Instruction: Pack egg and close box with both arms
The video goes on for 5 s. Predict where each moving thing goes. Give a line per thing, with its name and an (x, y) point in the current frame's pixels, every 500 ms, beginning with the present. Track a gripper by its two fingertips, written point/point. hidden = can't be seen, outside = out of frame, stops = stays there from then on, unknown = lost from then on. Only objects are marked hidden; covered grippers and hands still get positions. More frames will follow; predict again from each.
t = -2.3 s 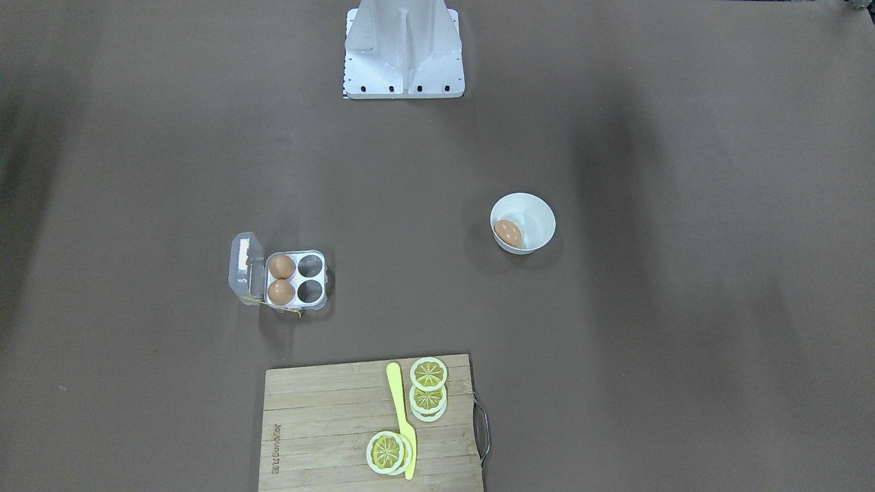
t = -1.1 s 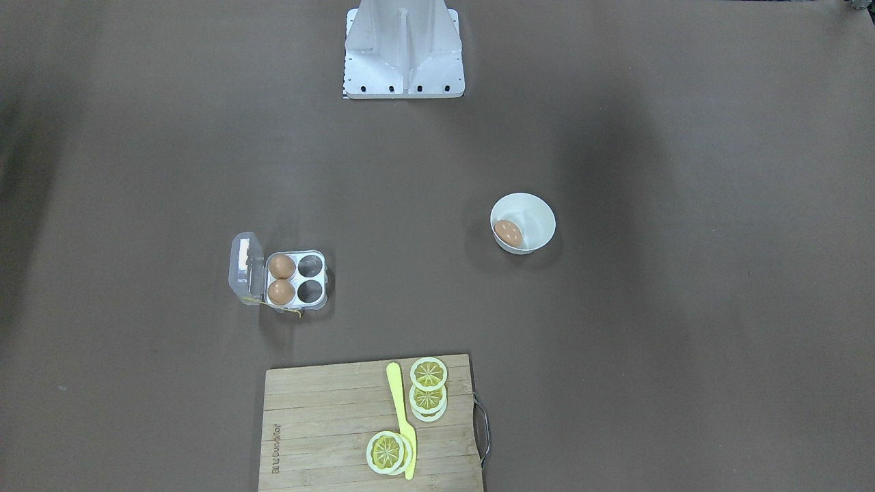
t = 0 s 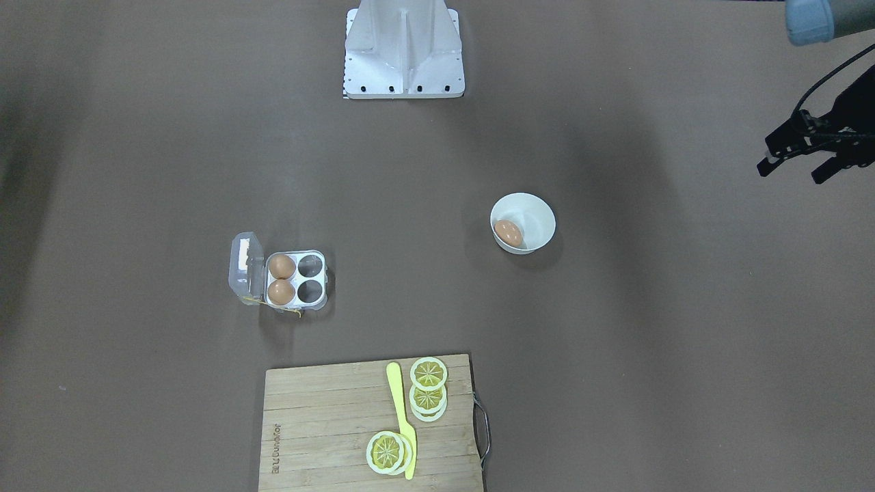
robot's left gripper: (814, 180)/(762, 173) (737, 201)/(692, 190) (648, 215)/(607, 206) (577, 184)/(527, 182) (562, 168)/(510, 170) (562, 196)/(511, 195) (563, 213)/(514, 211) (555, 227)/(509, 226) (549, 237)/(505, 237) (550, 229)/(509, 231) (548, 217)/(508, 221)

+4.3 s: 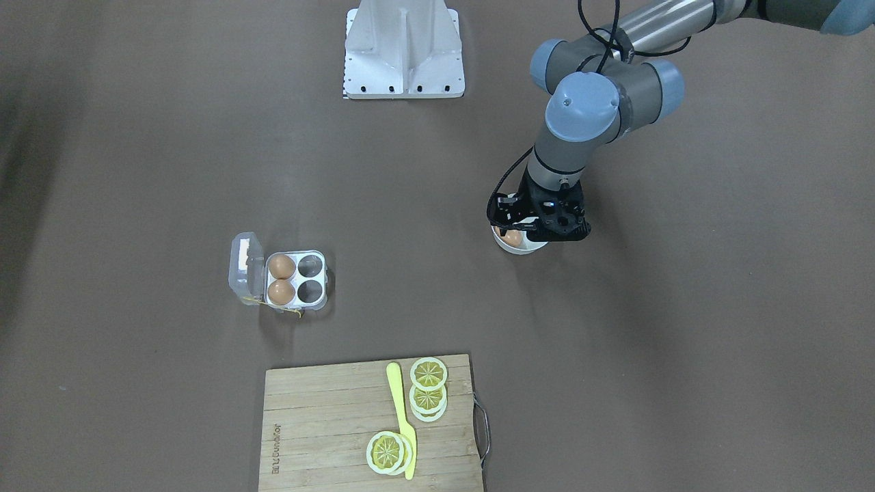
robot's left gripper: (545, 232)/(503, 233) (552, 224)/(511, 226) (546, 213)/(506, 218) (540, 208)/(502, 217) (534, 205)/(497, 214) (529, 205)/(493, 213) (531, 206)/(494, 214) (535, 212)/(499, 220) (533, 218)/(497, 225) stops

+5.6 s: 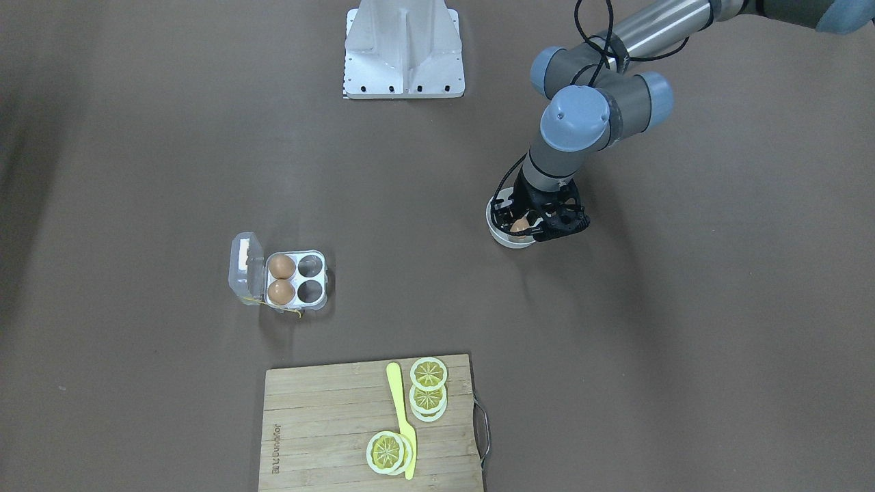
brown egg: (520, 224) (520, 217) (520, 209) (502, 203) (471, 212) (438, 224) (409, 236) (389, 247) (369, 258) (342, 256) (320, 251)
robot's left gripper: (528, 223)/(506, 228) (528, 223)/(507, 227) (528, 205)/(506, 209) (512, 196)/(489, 200) (486, 211)/(462, 216) (452, 225)/(427, 231) (419, 233)/(392, 241) (394, 248)/(368, 255) (374, 254)/(347, 258) (347, 251)/(321, 252) (332, 251)/(306, 250)

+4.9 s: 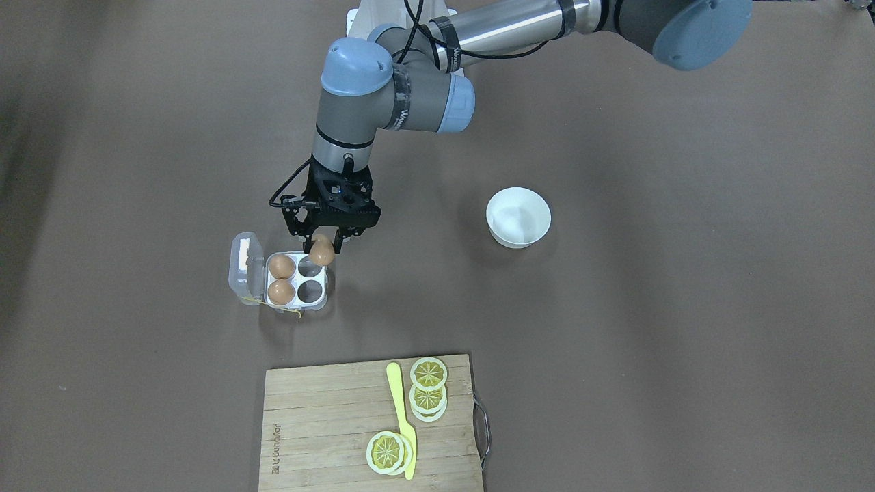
brown egg: (321, 251) (316, 250) (311, 248) (308, 252) (306, 259) (306, 264) (310, 269) (313, 273) (311, 269) stops
robot's left gripper: (335, 251)/(308, 250) (328, 249)/(302, 248) (324, 247)/(299, 246) (314, 249)/(288, 247) (316, 262)/(289, 259) (324, 275)/(297, 272) (329, 278)/(302, 276) (325, 272)/(299, 269) (322, 268)/(296, 265) (322, 265)/(293, 262) (323, 262)/(288, 258)

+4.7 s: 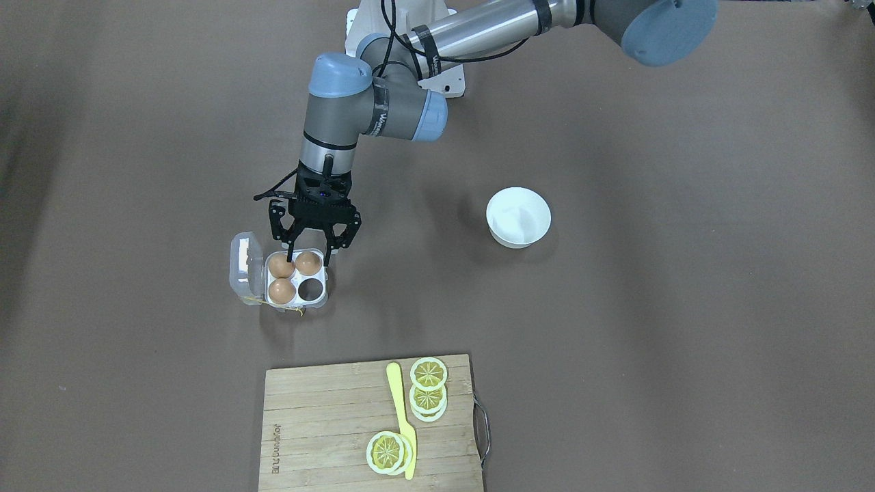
robot's left gripper: (323, 264)/(291, 260) (321, 261)/(283, 255) (337, 261)/(288, 253) (406, 262)/(352, 251) (482, 256)/(429, 244) (561, 257)/(509, 248) (651, 271)/(596, 262) (714, 274)/(659, 266) (792, 278)/(731, 267) outside/(809, 267) outside

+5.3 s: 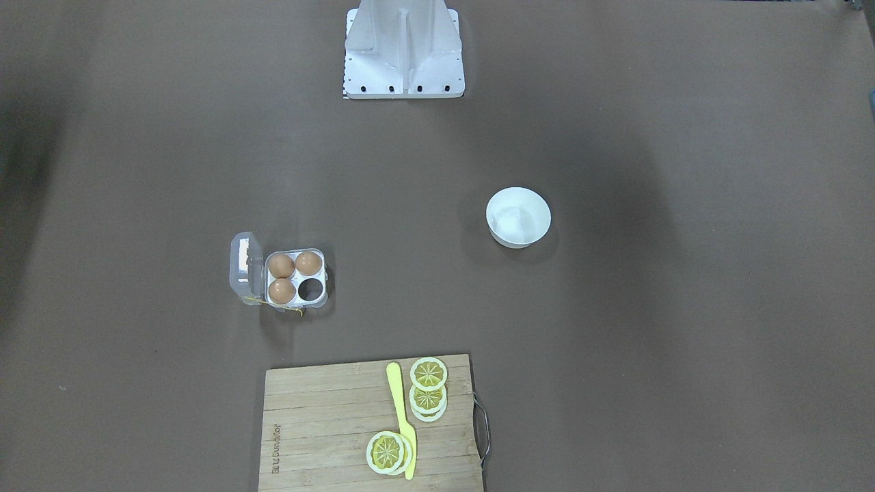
robot's right gripper: outside outside outside outside (11, 225)/(11, 225) (53, 234)/(53, 234) (98, 254)/(98, 254) (152, 258)/(152, 258) (185, 260)/(185, 260) (210, 275)/(210, 275) (236, 274)/(236, 274)

